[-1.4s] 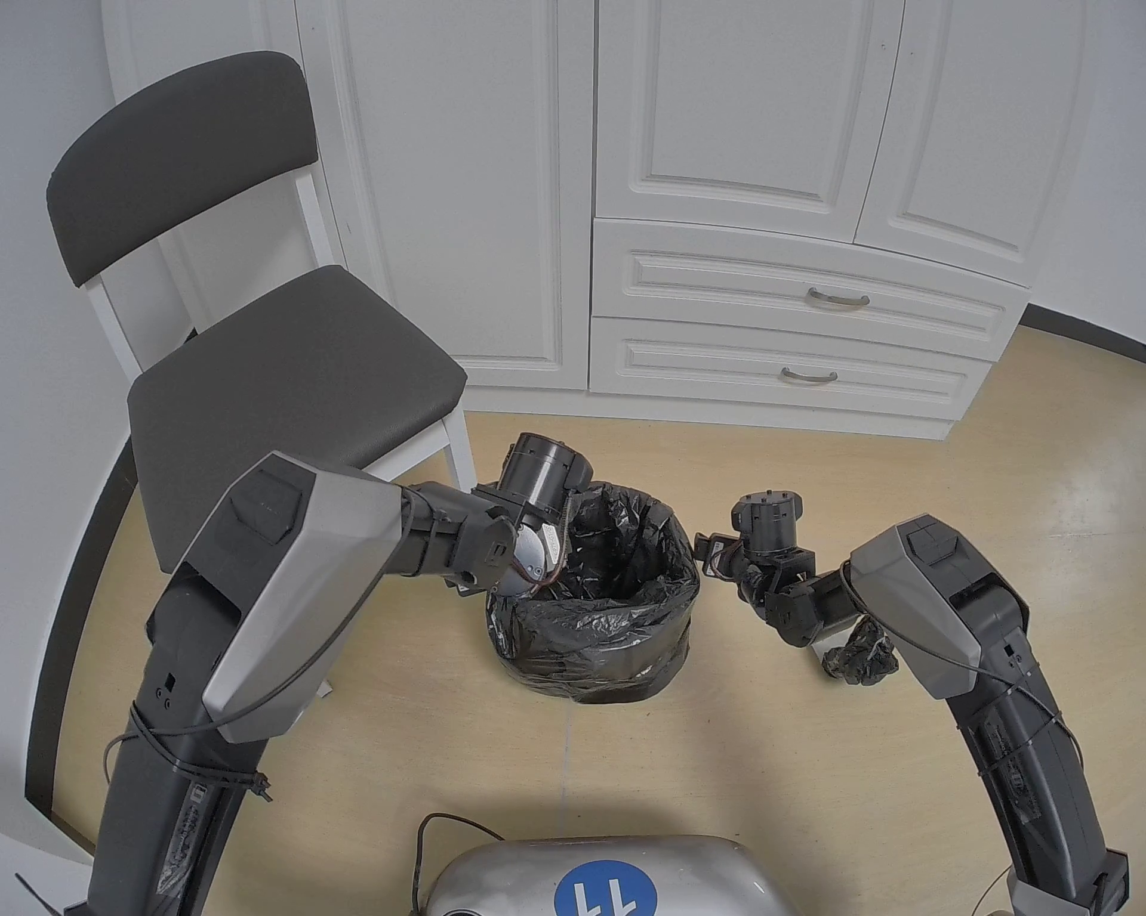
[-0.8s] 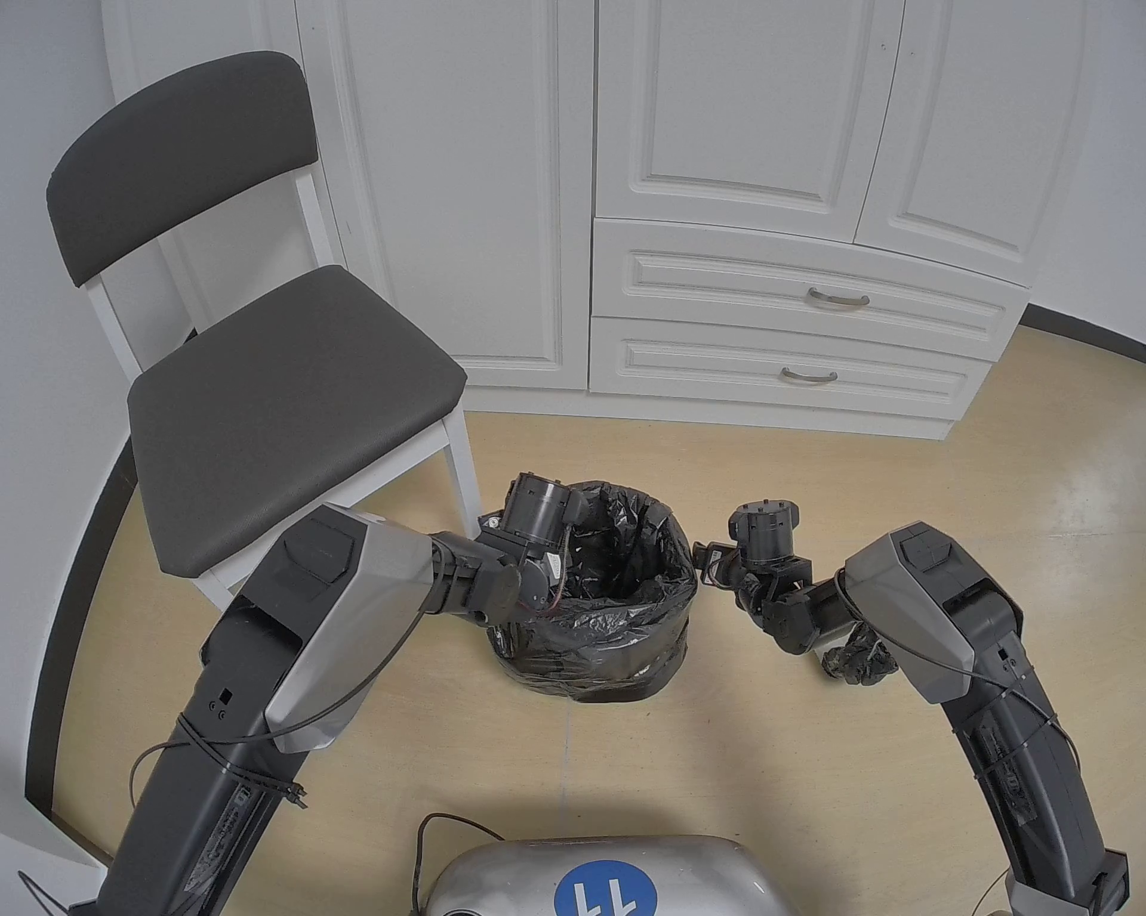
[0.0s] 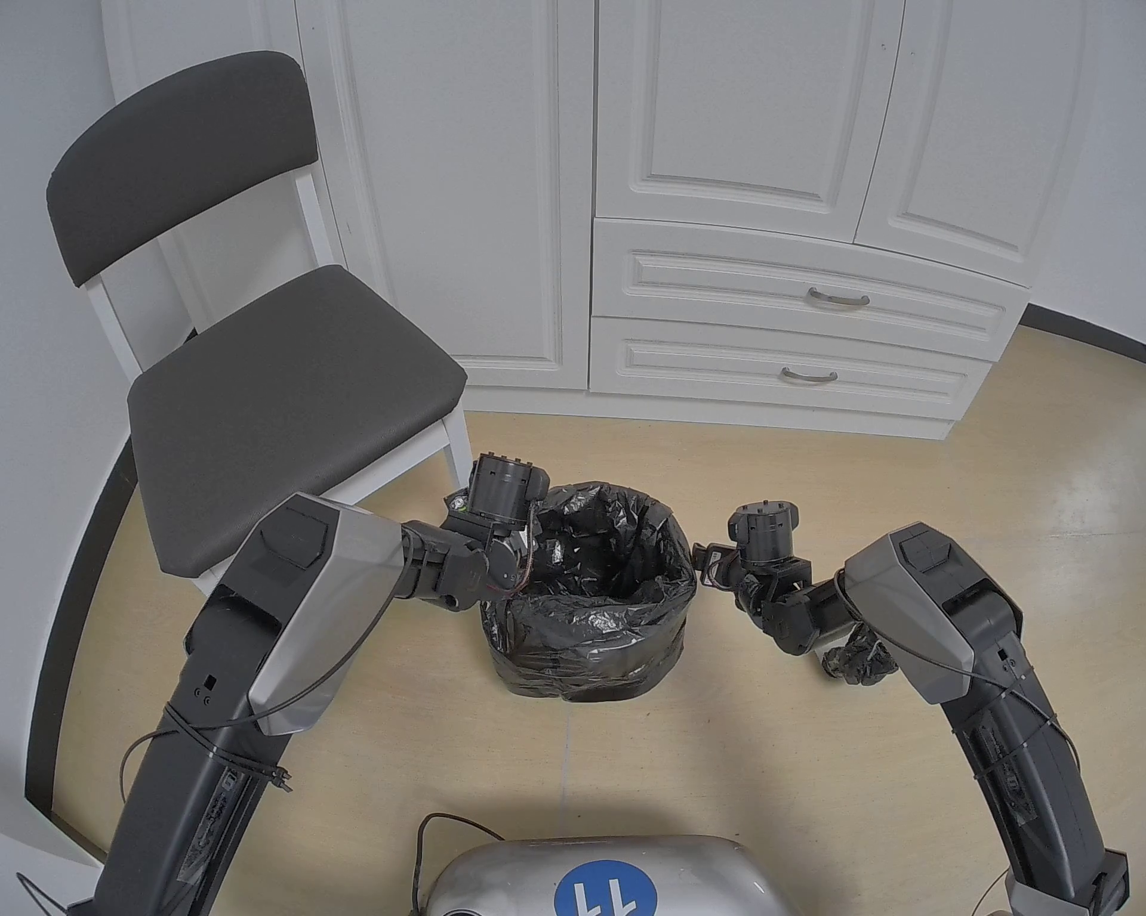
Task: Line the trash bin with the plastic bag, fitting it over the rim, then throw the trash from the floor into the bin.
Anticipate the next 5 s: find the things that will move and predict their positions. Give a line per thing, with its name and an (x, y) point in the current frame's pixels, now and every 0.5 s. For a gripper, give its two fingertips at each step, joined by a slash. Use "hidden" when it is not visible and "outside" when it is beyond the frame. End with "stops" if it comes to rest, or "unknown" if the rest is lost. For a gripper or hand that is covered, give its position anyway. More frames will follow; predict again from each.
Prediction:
robot's left gripper: (451, 553)/(520, 520) (433, 548)/(500, 514) (434, 552)/(500, 518) (430, 570)/(496, 538) (432, 575)/(498, 544) (421, 561)/(493, 535) (426, 548)/(502, 522) (426, 537)/(502, 510) (427, 530)/(506, 503) (439, 535)/(521, 509) (464, 561)/(550, 543)
robot's right gripper: (700, 547)/(765, 559) (701, 548)/(765, 560) (701, 550)/(765, 561) (701, 554)/(765, 565) (699, 568)/(764, 576) (690, 629)/(759, 625) (720, 612)/(789, 597) (705, 535)/(774, 540) (723, 584)/(727, 584) (718, 586)/(723, 586) (696, 584)/(768, 576)

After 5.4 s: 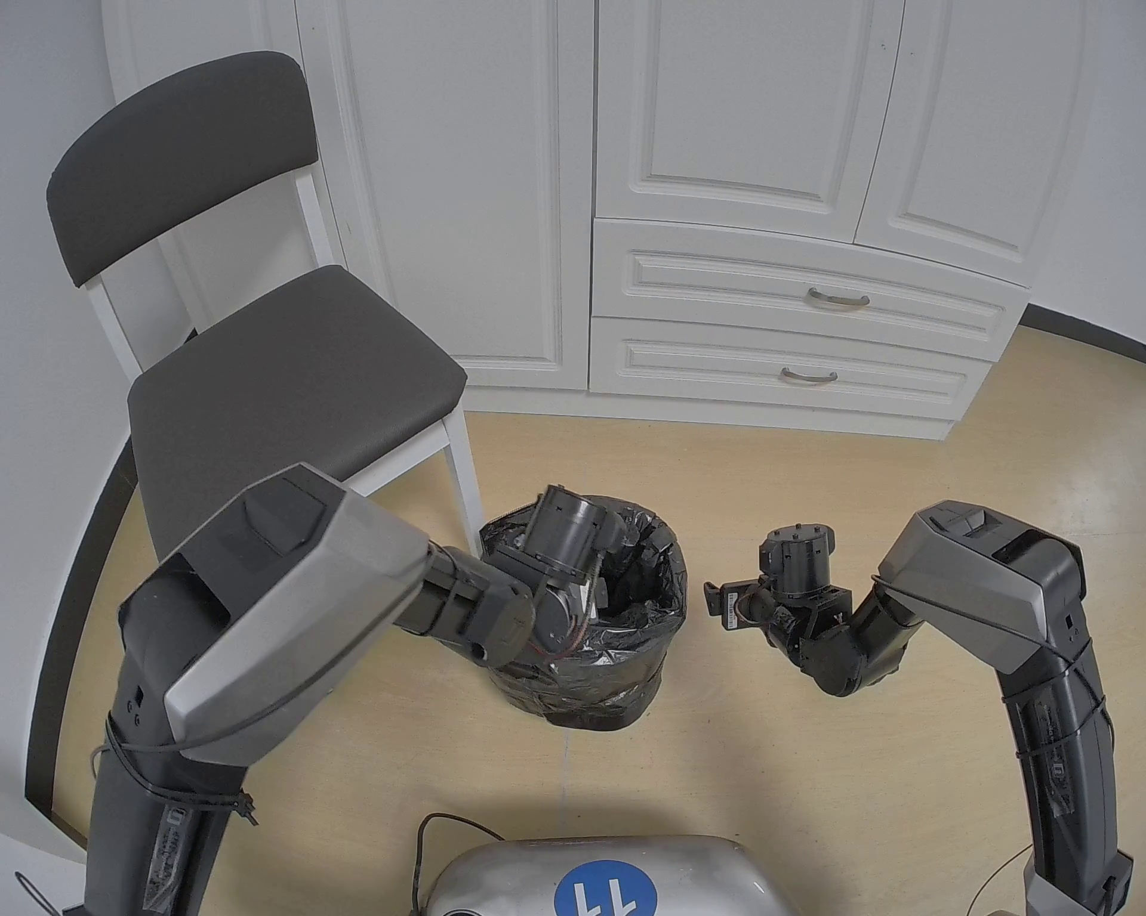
black plastic bin liner: (582, 610) (582, 610) (582, 610) (583, 611) (584, 612) (585, 613) (580, 622) (572, 645) (574, 668) (593, 683) (588, 687)
round trash bin: (582, 614) (582, 614) (582, 614) (583, 614) (584, 616) (585, 617) (581, 626) (574, 648) (575, 669) (593, 684) (589, 688)
robot's left gripper: (496, 598)/(584, 587) (501, 616)/(587, 608) (484, 629)/(566, 618) (475, 656)/(562, 655) (478, 665)/(568, 674) (482, 626)/(568, 624) (456, 659)/(538, 664) (406, 640)/(485, 644) (397, 625)/(479, 628) (400, 623)/(482, 626) (404, 618)/(488, 620)
robot's right gripper: (712, 585)/(783, 575) (713, 590)/(784, 579) (712, 593)/(783, 582) (713, 597)/(784, 585) (714, 596)/(784, 584) (711, 584)/(782, 574) (711, 590)/(782, 580) (718, 585)/(788, 575) (725, 578)/(794, 569) (733, 560)/(803, 554) (689, 579)/(759, 577)

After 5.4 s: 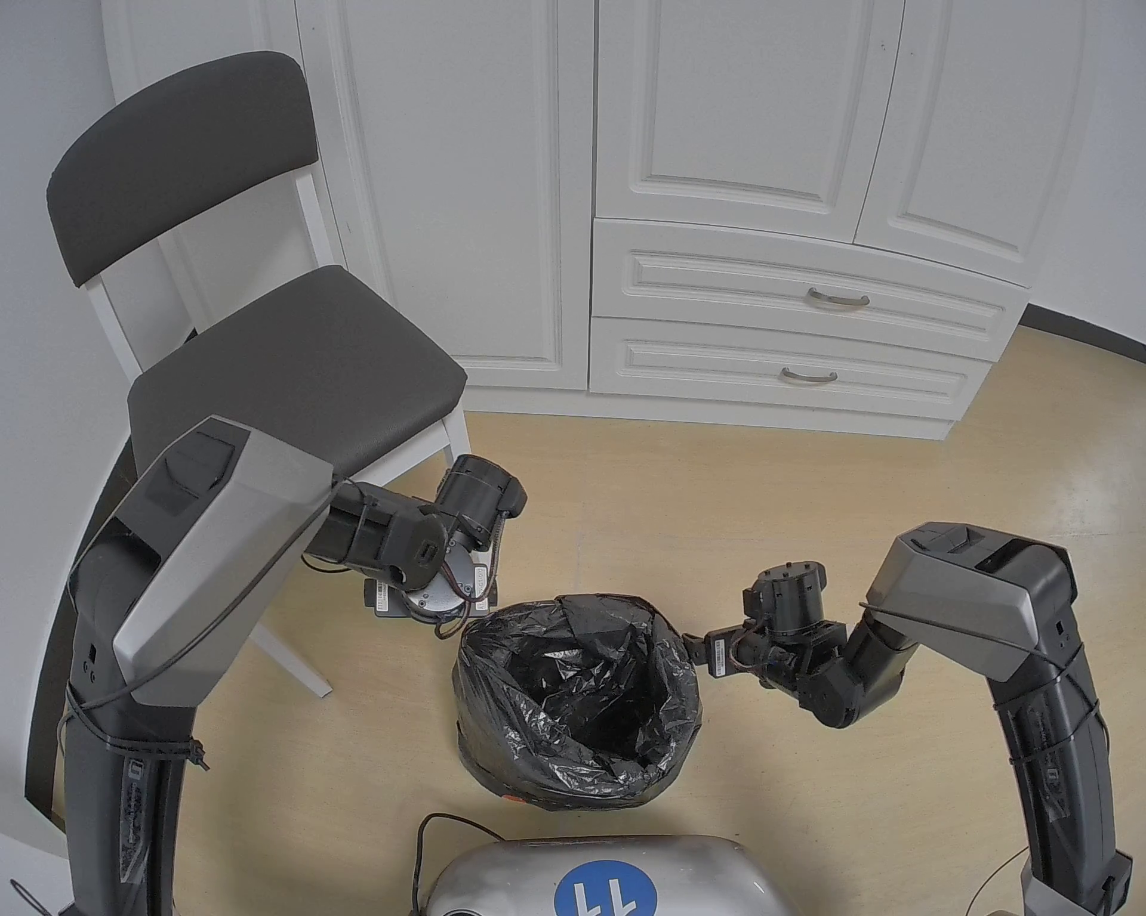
crumpled black and white trash: hidden hidden hidden hidden (851, 649) (851, 649) (851, 649) (851, 649) (851, 650) (851, 652) (860, 614)
robot's left gripper: (386, 598)/(472, 598) (380, 613)/(462, 617) (402, 643)/(480, 646) (406, 651)/(483, 654) (382, 658)/(461, 660) (375, 625)/(460, 627) (355, 610)/(456, 626) (292, 562)/(397, 571) (201, 563)/(295, 563) (171, 557)/(258, 553) (164, 552)/(254, 553)
robot's right gripper: (689, 637)/(757, 621) (704, 612)/(773, 595) (705, 604)/(773, 589) (703, 610)/(772, 594) (723, 593)/(796, 579) (803, 586)/(880, 573) (870, 549)/(945, 536) (852, 577)/(918, 576) (846, 593)/(903, 604) (841, 648)/(895, 656) (871, 626)/(875, 627)

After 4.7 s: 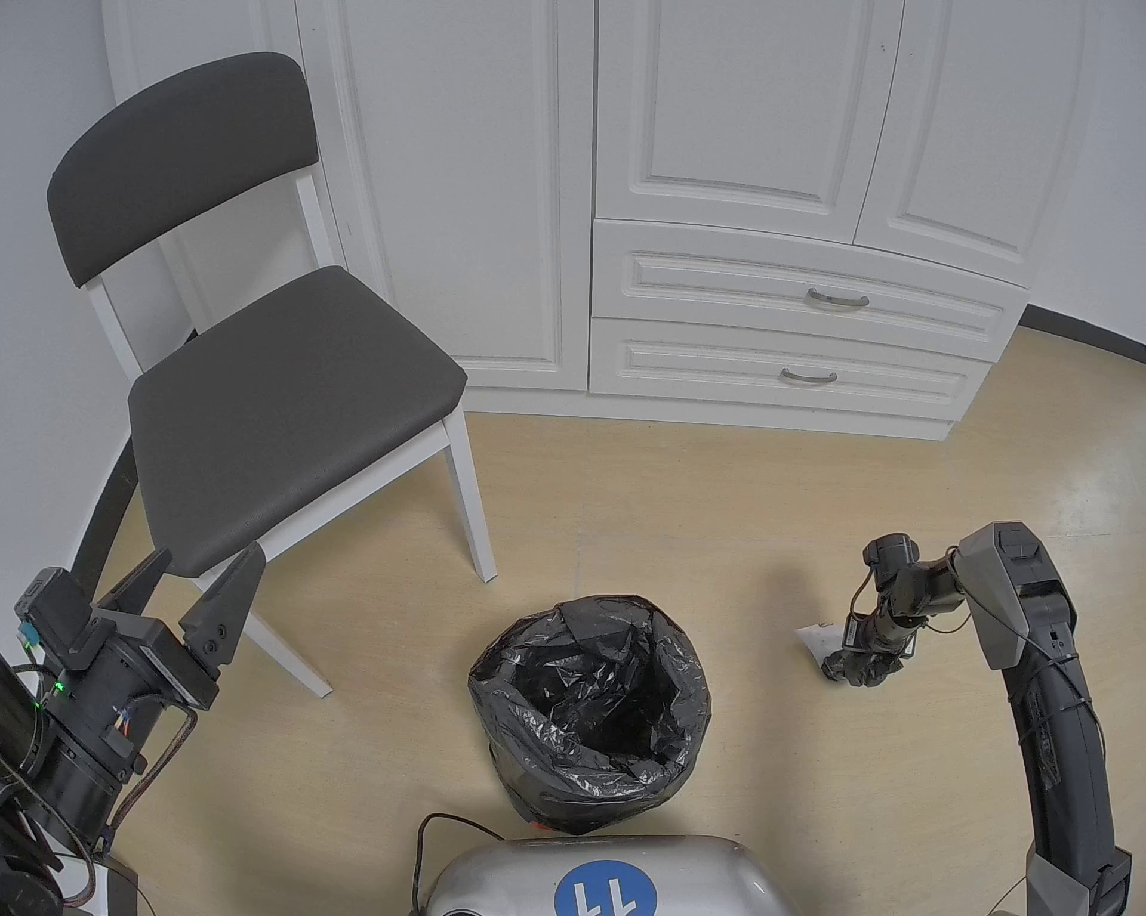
crumpled black and white trash: (851, 653) (867, 589) (810, 513) (666, 549) (563, 646) (561, 681) (558, 716) (563, 737) (579, 736) (591, 735) (592, 735)
robot's left gripper: (167, 554)/(254, 551) (163, 550)/(256, 555) (152, 536)/(252, 544) (126, 509)/(231, 515) (88, 483)/(191, 482) (77, 484)/(178, 481) stops
robot's right gripper: (857, 649)/(878, 653) (881, 589)/(885, 590) (854, 505)/(860, 506) (700, 561)/(708, 561) (591, 673)/(598, 674) (601, 709)/(608, 710) (593, 756)/(599, 756) (605, 730)/(612, 730) (615, 726)/(620, 726) (579, 725)/(659, 730) (566, 711)/(653, 719)

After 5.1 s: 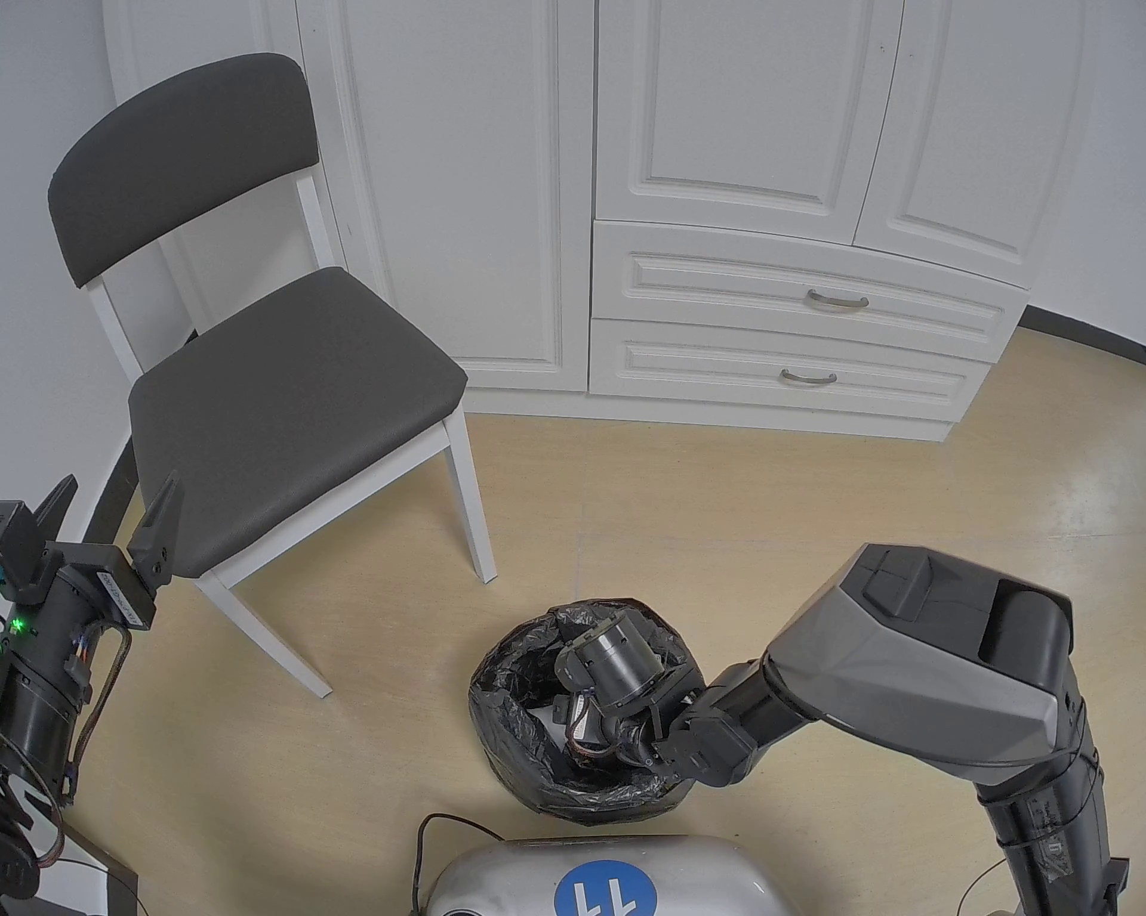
robot's left gripper: (73, 483)/(172, 480) (74, 486)/(174, 483) (84, 499)/(185, 501) (109, 526)/(210, 531) (102, 512)/(205, 518) outside/(85, 467) outside outside outside outside outside
robot's right gripper: (563, 703)/(650, 713) (591, 675)/(687, 674) (694, 606)/(788, 578) (798, 497)/(887, 483) (864, 500)/(950, 508) (1012, 419)/(1090, 445) outside outside outside outside (1111, 735)/outside

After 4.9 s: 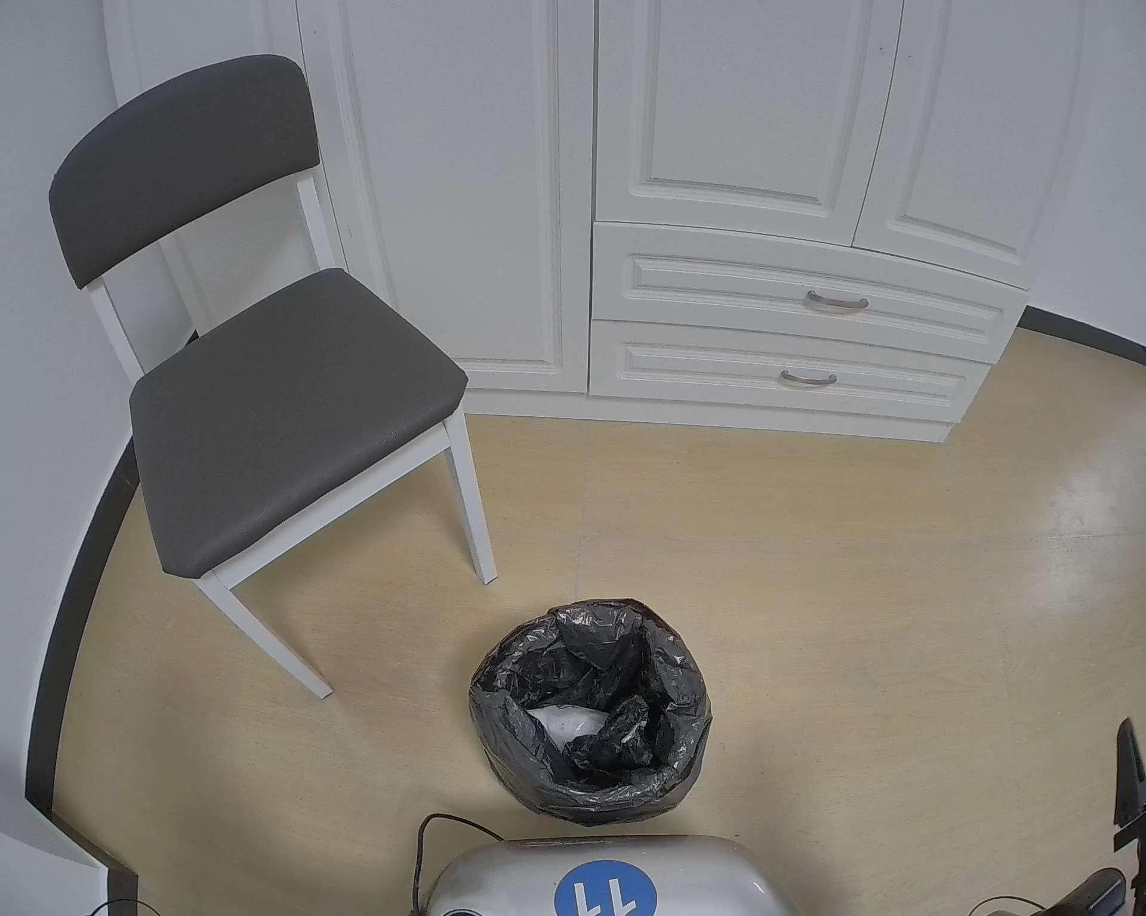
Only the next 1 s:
robot's left gripper: outside (7, 761)/(73, 767) (40, 764)/(116, 795)
robot's right gripper: (1128, 721)/outside (1090, 755)/outside (1070, 777)/(1130, 737)

